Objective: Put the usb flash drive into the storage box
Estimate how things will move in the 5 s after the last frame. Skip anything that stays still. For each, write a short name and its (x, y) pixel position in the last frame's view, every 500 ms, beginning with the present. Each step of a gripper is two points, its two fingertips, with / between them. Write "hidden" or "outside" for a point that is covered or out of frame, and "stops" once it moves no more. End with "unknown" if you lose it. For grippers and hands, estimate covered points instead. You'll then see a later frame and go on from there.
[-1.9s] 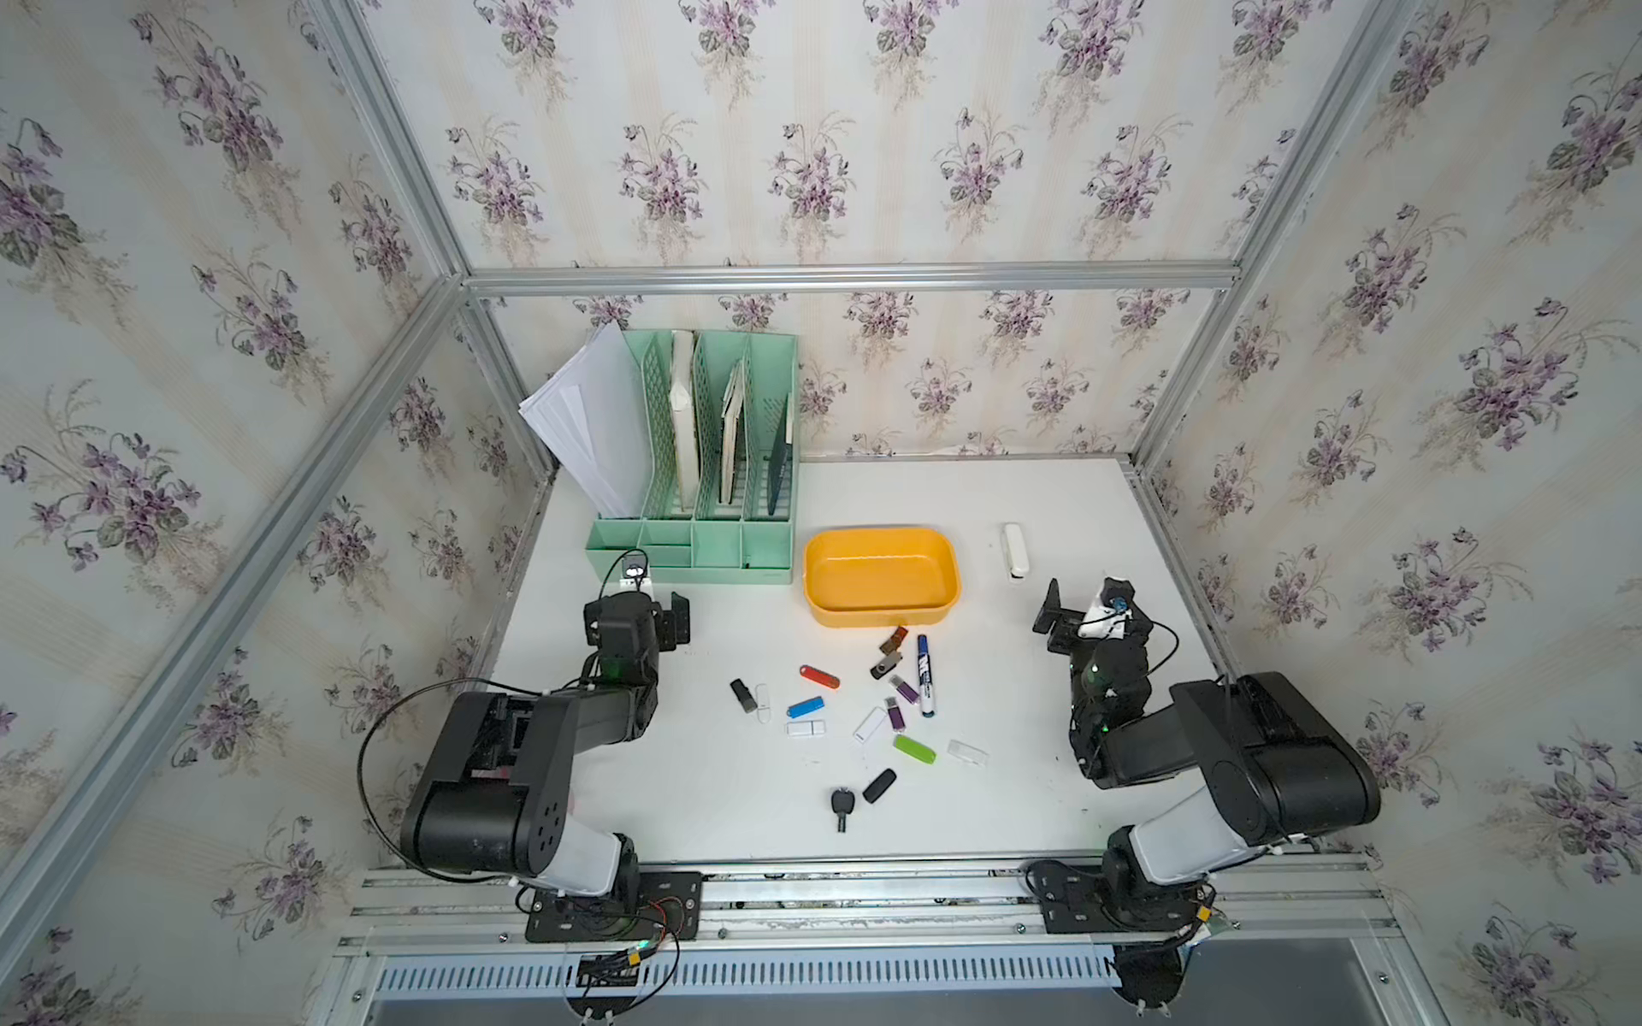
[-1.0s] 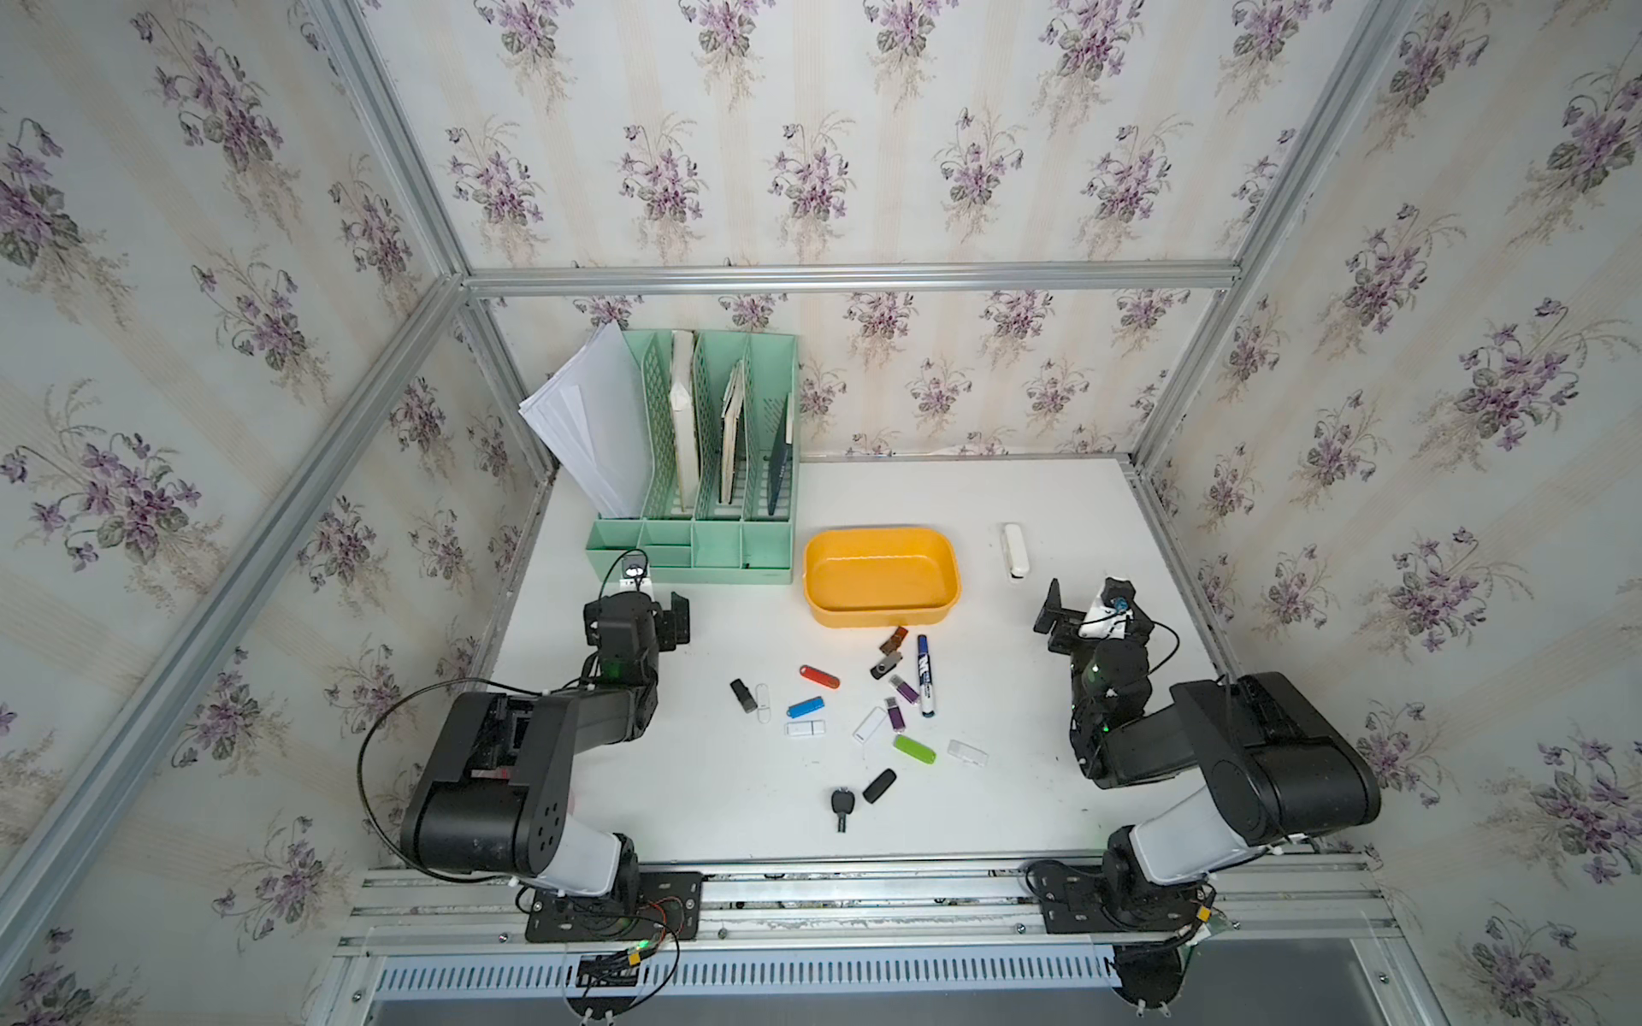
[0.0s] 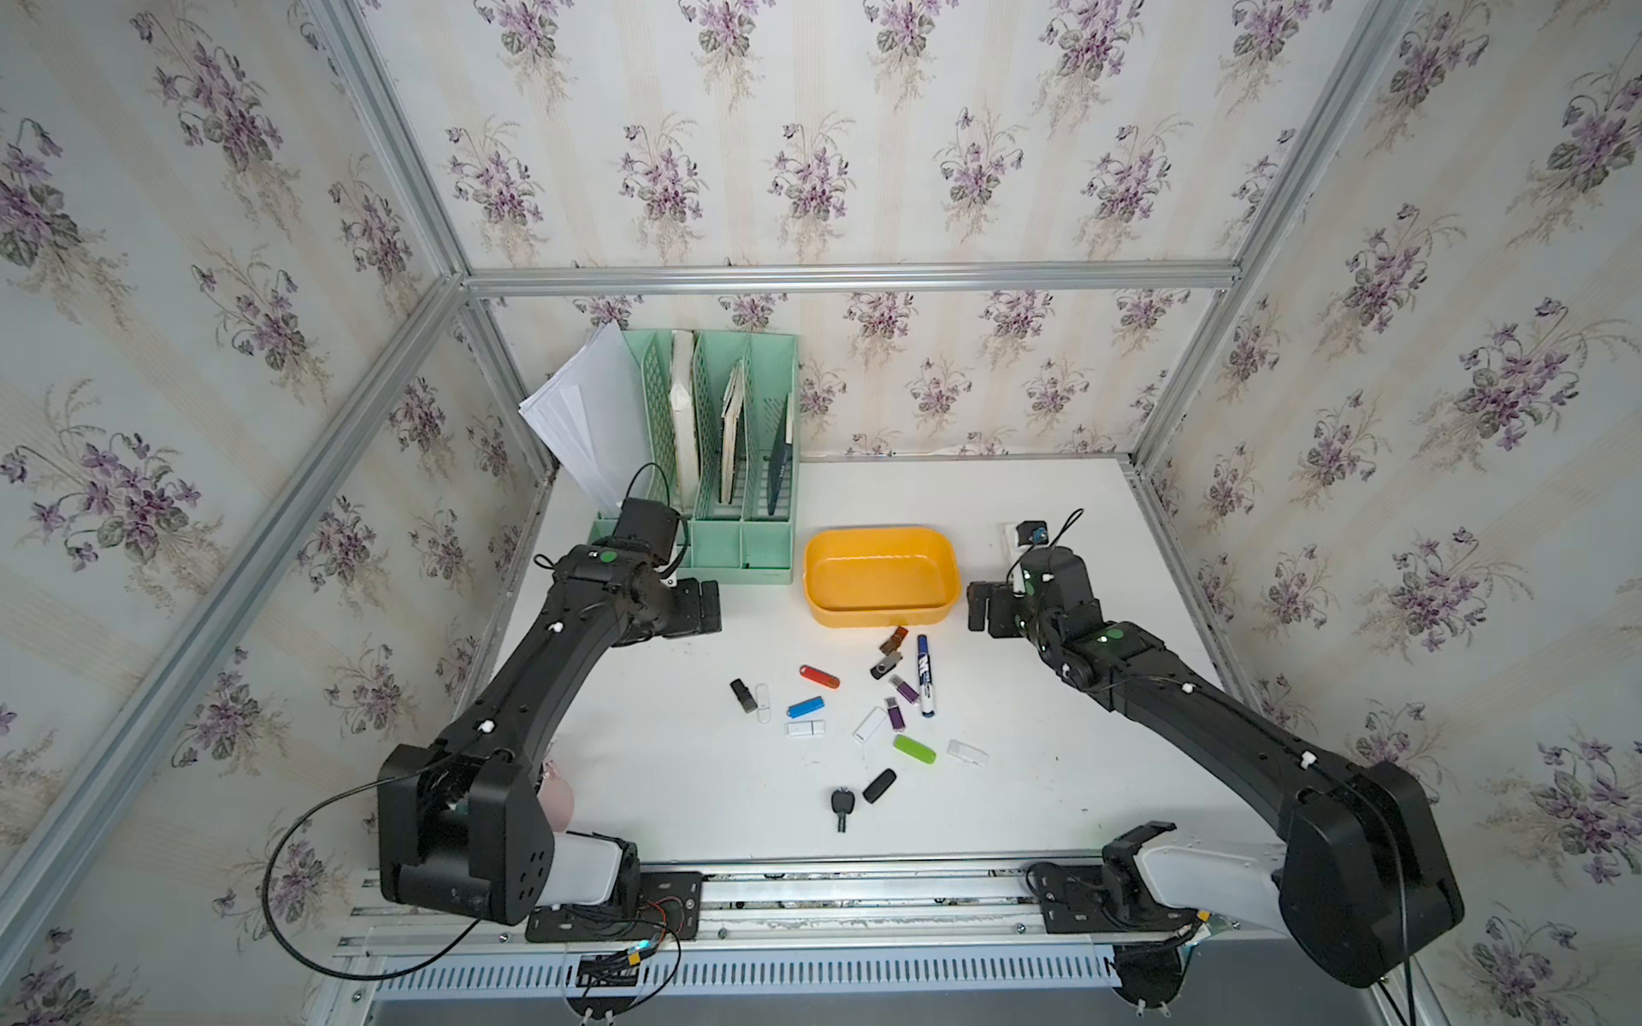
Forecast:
robot's left gripper: (648, 628)/(713, 618) (693, 680)/(752, 665) (696, 687)/(747, 679) (711, 690)/(755, 684) (722, 693)/(755, 688) (725, 705)/(754, 701) stops
robot's right gripper: (969, 591)/(1032, 590) (952, 626)/(1011, 625) (950, 635)/(1008, 633) (950, 641)/(1007, 639) (945, 652)/(1002, 648) (937, 666)/(994, 660) (931, 684)/(986, 676) (929, 708)/(983, 699) (930, 723)/(981, 716) (938, 746)/(981, 743) (937, 760)/(972, 757)

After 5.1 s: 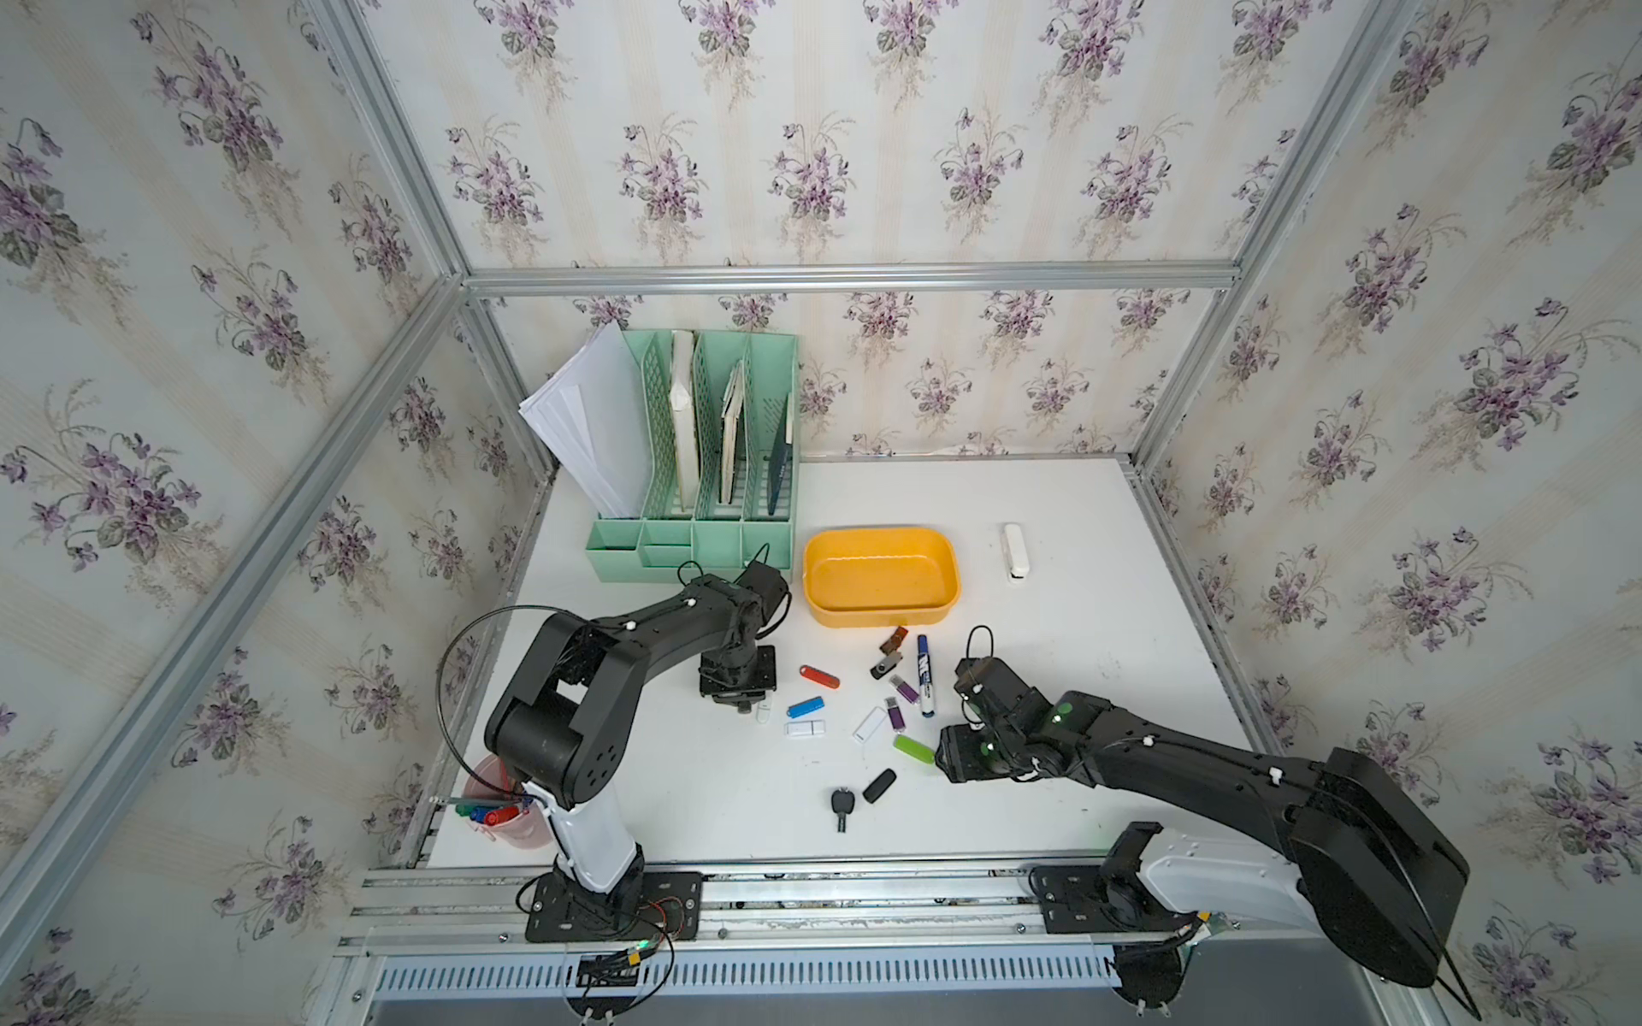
black usb flash drive: (744, 695) (744, 695) (744, 695) (744, 695) (744, 695) (744, 695) (744, 695) (744, 695) (744, 695) (746, 644) hidden
robot's left gripper: (737, 703)/(752, 701) (736, 704)/(751, 703) (736, 704)/(751, 703) (736, 704)/(750, 703) (736, 705)/(750, 705) (736, 706)/(750, 705) (737, 706)/(750, 705) (737, 705)/(750, 705) (738, 701)/(750, 701) (738, 652)/(751, 652) (792, 570)/(804, 571)
robot's right gripper: (937, 761)/(972, 758) (940, 759)/(972, 754) (955, 757)/(971, 754) (959, 756)/(974, 753) (943, 679)/(958, 677) (933, 573)/(947, 571) (922, 569)/(934, 566) (911, 575)/(923, 572) (904, 577)/(925, 571) (901, 545)/(926, 540) (967, 573)/(995, 571)

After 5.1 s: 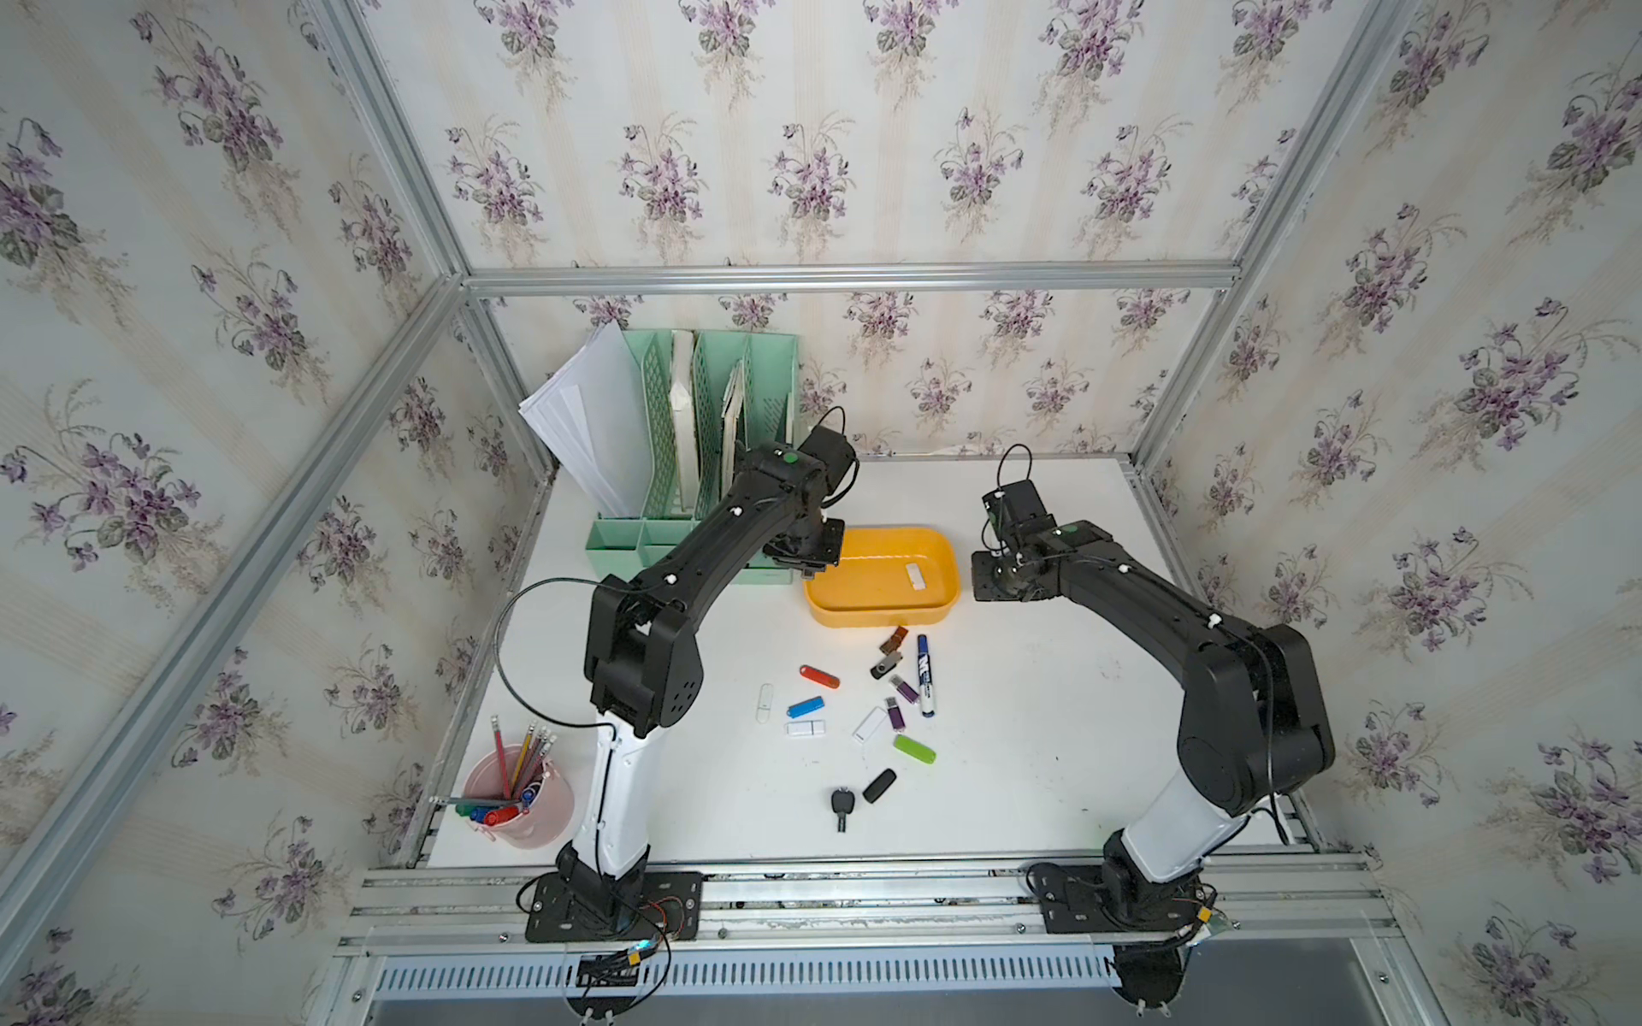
robot's left gripper: (805, 564)/(817, 566) (831, 568)/(842, 569) (836, 573)/(847, 575) (836, 581)/(848, 583) (834, 573)/(853, 576) (778, 585)/(815, 591) (741, 654)/(780, 659) (741, 674)/(778, 679) (739, 685)/(778, 691) (741, 696)/(780, 702) (752, 702)/(775, 705)
robot's right gripper: (978, 584)/(1007, 583) (992, 602)/(1023, 602) (995, 611)/(1025, 613) (991, 631)/(1022, 632) (973, 654)/(1007, 652) (910, 722)/(945, 704) (908, 758)/(936, 742) (904, 758)/(929, 743) (907, 755)/(923, 745) (910, 757)/(922, 749) (902, 730)/(913, 723)

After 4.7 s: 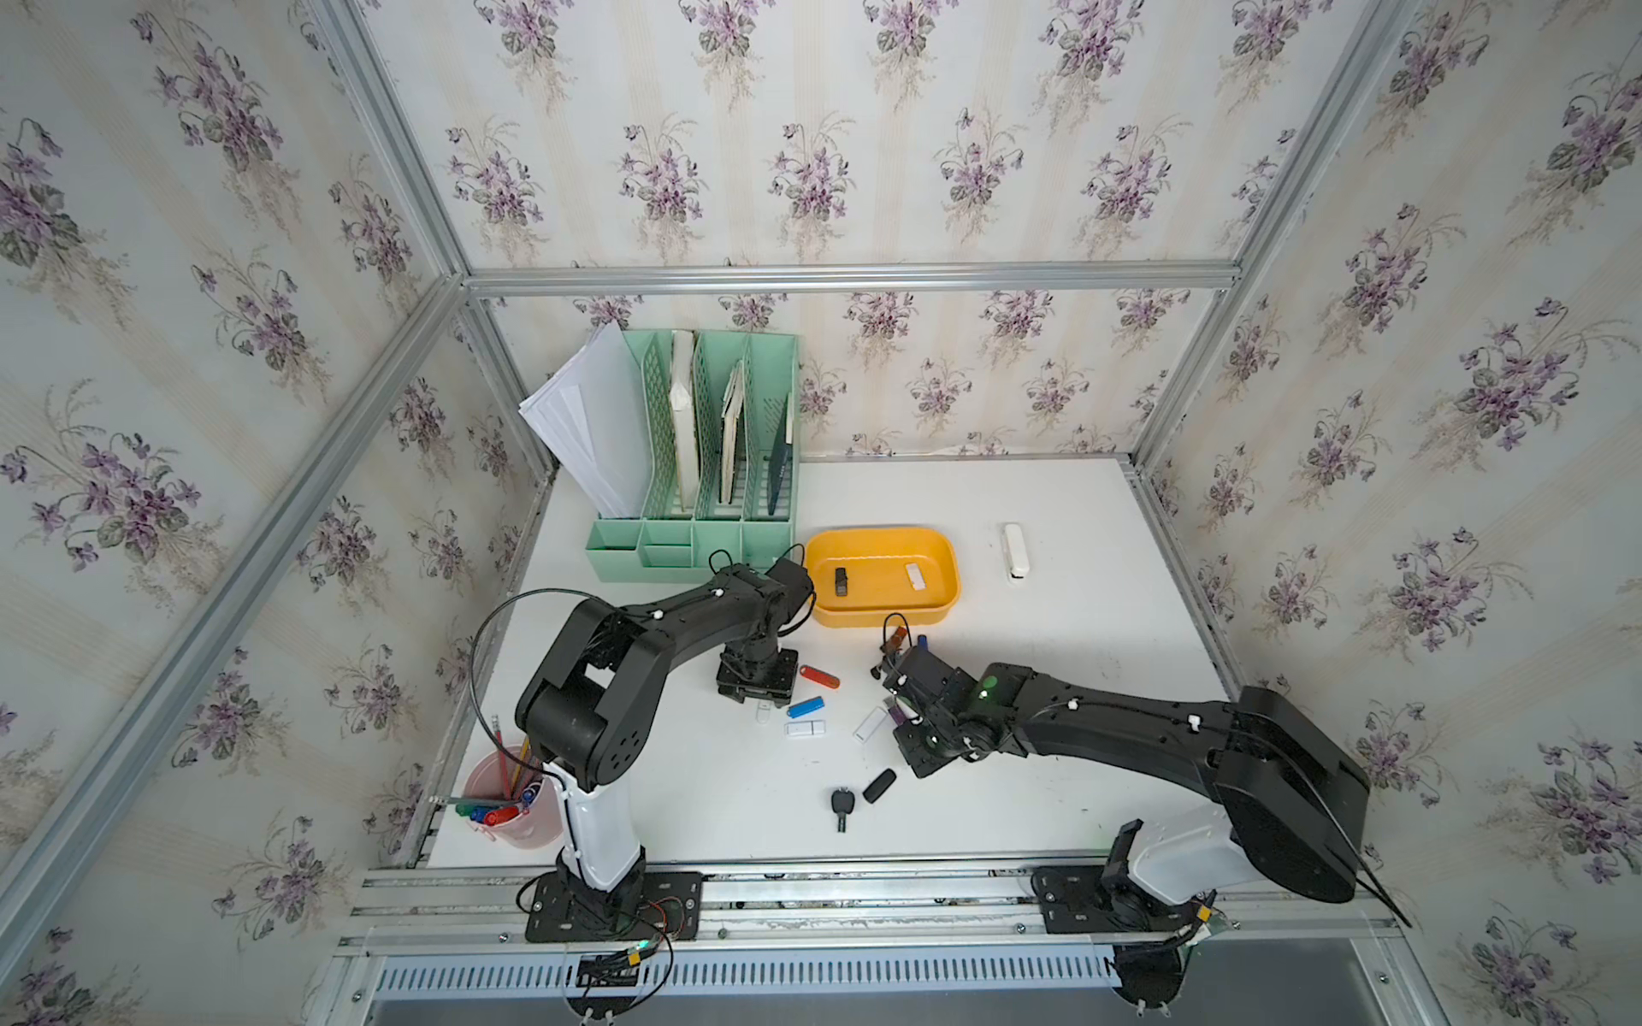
slim white usb flash drive: (765, 700) (765, 700) (765, 700) (765, 700) (765, 696) (766, 684) (778, 644) (794, 608) (797, 611) (817, 601) (853, 585)
robot's left gripper: (744, 699)/(779, 704) (754, 703)/(772, 705) (757, 704)/(769, 706) (758, 704)/(769, 705) (758, 703)/(769, 704) (763, 689)/(774, 690) (779, 631)/(791, 633) (793, 604)/(805, 606) (794, 608)/(806, 610) (809, 600)/(820, 602) (857, 574)/(868, 575)
robot's right gripper: (908, 749)/(920, 743) (896, 690)/(908, 684) (899, 591)/(911, 587) (889, 572)/(899, 568) (892, 579)/(903, 576) (887, 578)/(909, 570) (899, 539)/(925, 531) (922, 557)/(967, 545) (933, 597)/(981, 585) (934, 614)/(983, 606) (958, 605)/(1011, 600)

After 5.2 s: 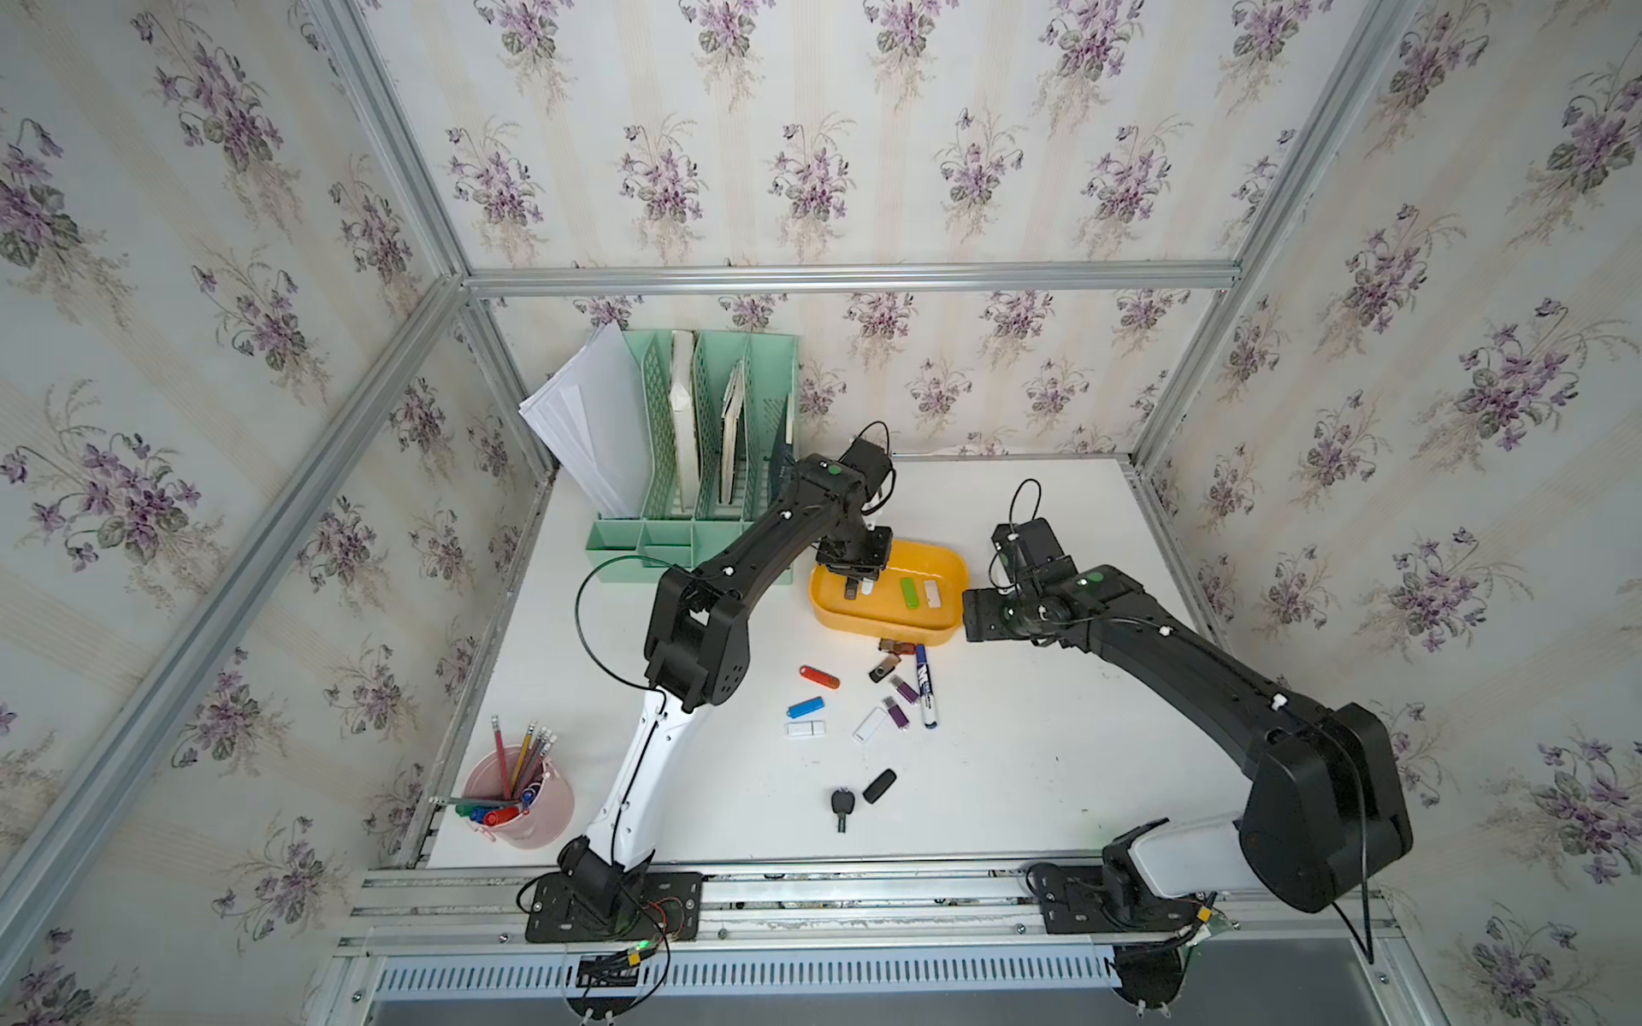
robot's left gripper: (866, 574)/(877, 575) (875, 581)/(886, 582) (875, 587)/(890, 587) (866, 560)/(893, 560) (782, 632)/(819, 634) (757, 678)/(794, 681) (752, 687)/(789, 692) (759, 690)/(795, 698) (775, 694)/(809, 706) stops
robot's right gripper: (965, 618)/(1019, 616) (968, 637)/(1022, 636) (964, 654)/(1015, 654) (935, 688)/(984, 681) (901, 727)/(934, 717) (895, 729)/(918, 720) (889, 721)/(909, 712) stops

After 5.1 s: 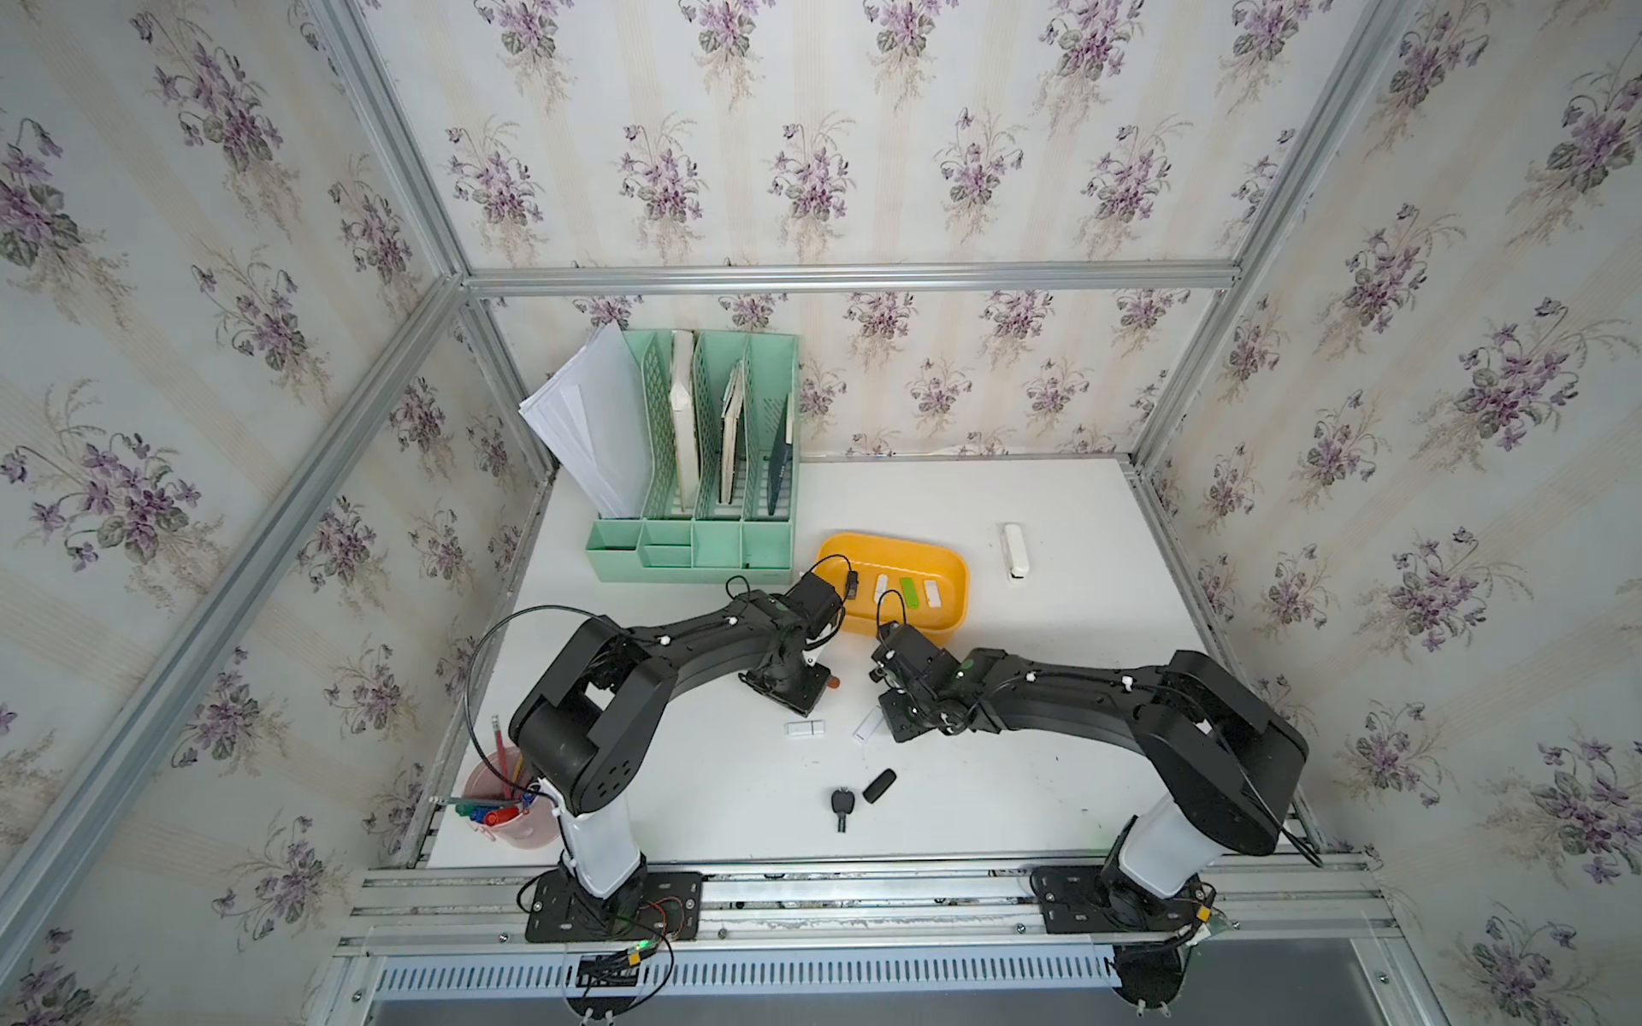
robot's right gripper: (894, 716)/(907, 710) (894, 717)/(907, 711) (894, 716)/(906, 712) (903, 727)/(913, 722) (894, 683)/(905, 679) (910, 612)/(921, 609) (898, 595)/(908, 592) (895, 586)/(904, 584) (894, 588)/(903, 586) (885, 593)/(907, 588) (900, 602)/(926, 595)

